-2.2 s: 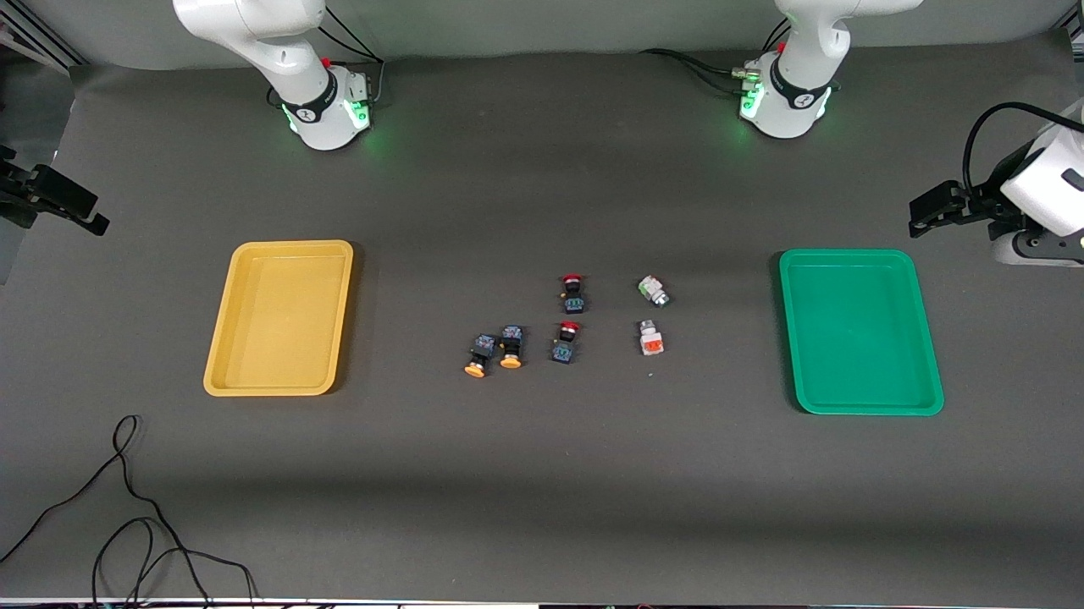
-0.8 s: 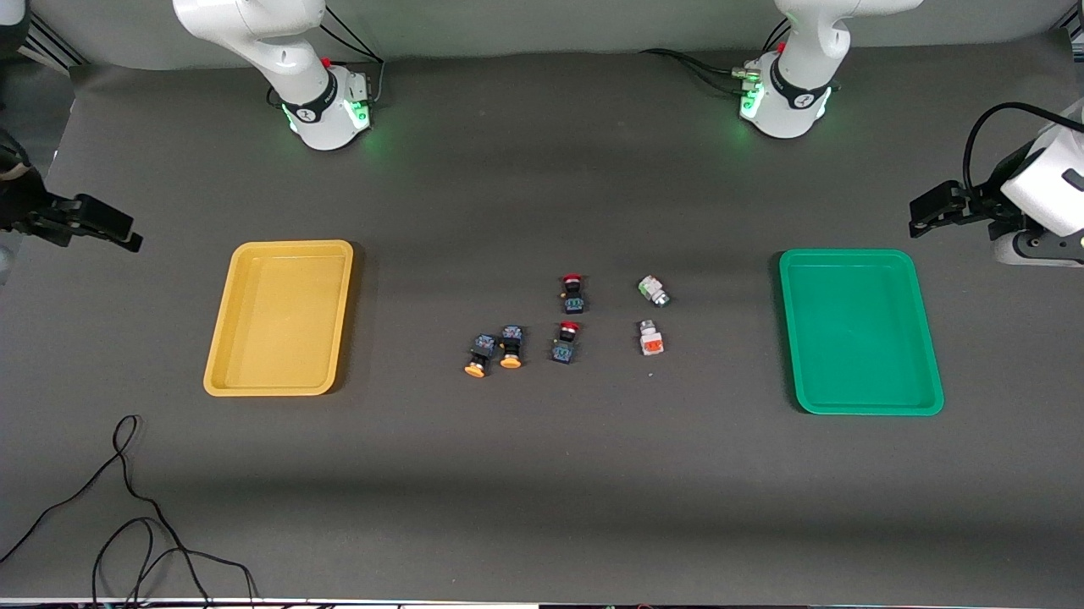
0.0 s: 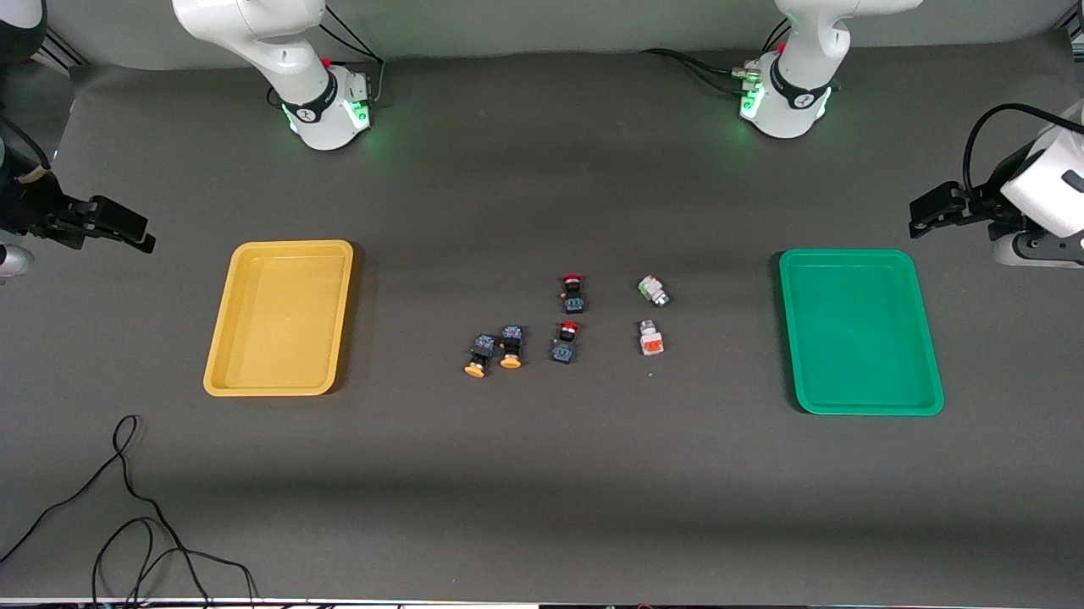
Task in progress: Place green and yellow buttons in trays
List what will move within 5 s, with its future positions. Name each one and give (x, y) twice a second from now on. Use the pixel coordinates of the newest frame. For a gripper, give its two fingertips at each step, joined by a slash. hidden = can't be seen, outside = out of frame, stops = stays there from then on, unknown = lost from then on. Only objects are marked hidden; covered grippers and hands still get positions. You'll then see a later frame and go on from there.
white and green button: (654, 291) (654, 291) (654, 291) (654, 291) (654, 291) (654, 291) (654, 291) hidden hidden hidden (839, 294)
robot's left gripper: (916, 232)/(989, 234) (914, 234)/(986, 236) (859, 243)/(926, 238) (691, 246)/(746, 230) (636, 231)/(686, 211) (635, 263)/(678, 245) (627, 291)/(666, 275) (633, 296)/(664, 283) (645, 299)/(659, 293) (695, 277)/(713, 272) (844, 288)/(864, 286)
robot's right gripper: (85, 243)/(150, 246) (85, 243)/(150, 247) (116, 257)/(179, 259) (181, 282)/(240, 287) (250, 312)/(306, 322) (326, 355)/(377, 366) (392, 360)/(440, 368) (429, 365)/(473, 374) (447, 366)/(488, 376) (465, 368)/(483, 373) (451, 376)/(470, 381)

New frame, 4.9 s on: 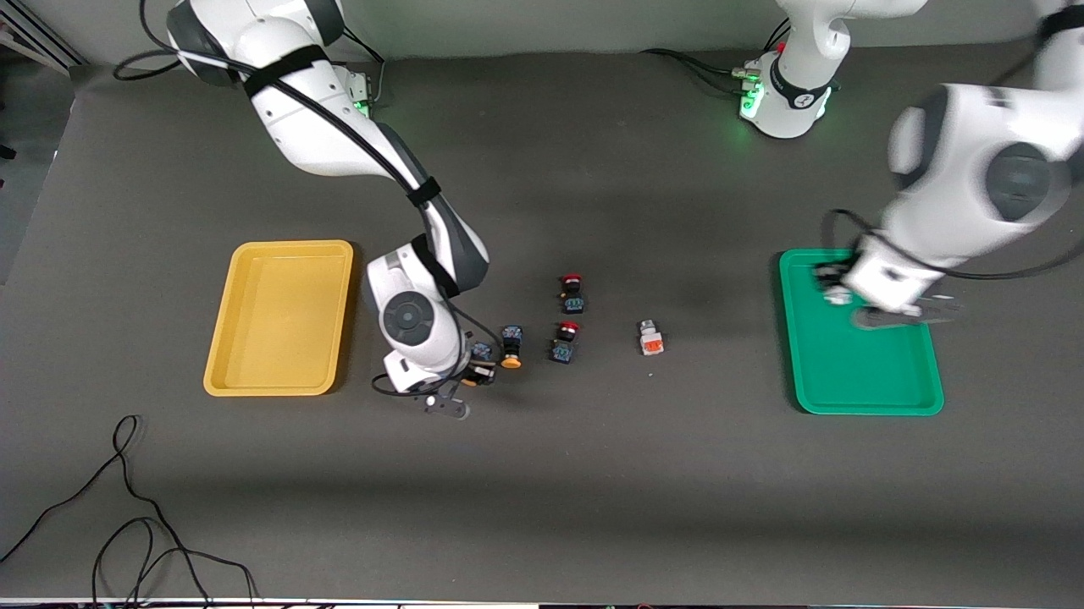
yellow push button: (479, 364) (374, 346) (304, 332) (295, 328) (300, 328) hidden hidden hidden (300, 328) stops
yellow push button: (512, 347) (512, 347) (512, 347) (512, 347) (512, 347) (512, 347) (512, 347) (512, 347) (512, 347) (511, 348) (468, 346)
white and green button: (837, 291) (853, 315) (851, 334) (833, 339) stops
robot's left gripper: (822, 286)/(842, 284) (893, 301)/(912, 299) (827, 336)/(844, 335) (827, 344)/(857, 344) (884, 327)/(940, 325) (813, 324)/(871, 321) (695, 315)/(751, 307) (660, 335)/(711, 326) (639, 348)/(683, 339) (635, 344)/(677, 334) (648, 344)/(666, 339)
robot's right gripper: (458, 375)/(476, 380) (363, 364)/(384, 365) (280, 351)/(300, 349) (283, 340)/(302, 337) (271, 340)/(313, 335) (315, 338)/(358, 335) (396, 353)/(441, 358) (461, 365)/(505, 375) (500, 353)/(540, 363) (504, 362)/(522, 366) (476, 367)/(494, 372)

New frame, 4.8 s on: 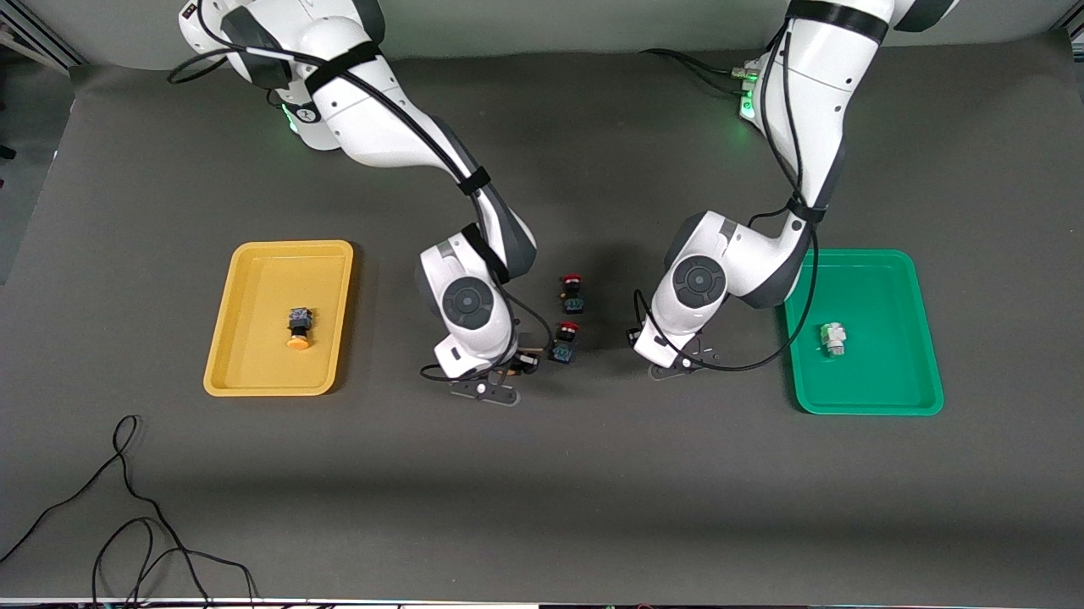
yellow push button: (510, 350) (411, 340) (325, 340) (240, 340) (245, 345) (254, 351) stops
white and orange button: hidden (659, 340) (780, 322) (904, 304) (898, 311) (885, 320) stops
robot's left gripper: (642, 344)/(671, 336) (661, 349)/(680, 343) (735, 317)/(758, 312) (892, 311)/(915, 308) (890, 324)/(911, 323) (869, 330)/(901, 329) (917, 327)/(971, 326) (961, 287)/(1023, 286) (935, 242)/(1005, 244) (903, 235)/(974, 238) (907, 234)/(978, 237)
robot's right gripper: (498, 367)/(516, 371) (404, 354)/(424, 359) (261, 346)/(283, 346) (237, 358)/(258, 355) (242, 359)/(261, 357) (227, 359)/(273, 354) (198, 342)/(244, 335) (142, 300)/(195, 294) (70, 263)/(133, 262) (71, 250)/(135, 250) (70, 249)/(131, 250)

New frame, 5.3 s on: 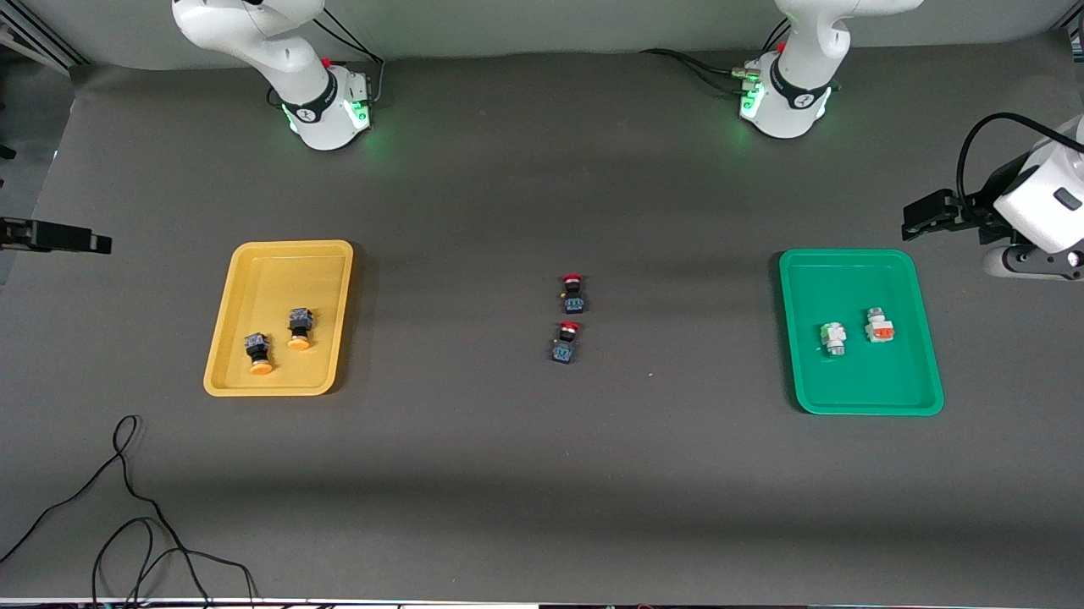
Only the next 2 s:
robot's right gripper: (53, 243)/(110, 246) (38, 236)/(95, 238) (38, 231)/(103, 231) (3, 222)/(75, 216) (5, 224)/(76, 222)

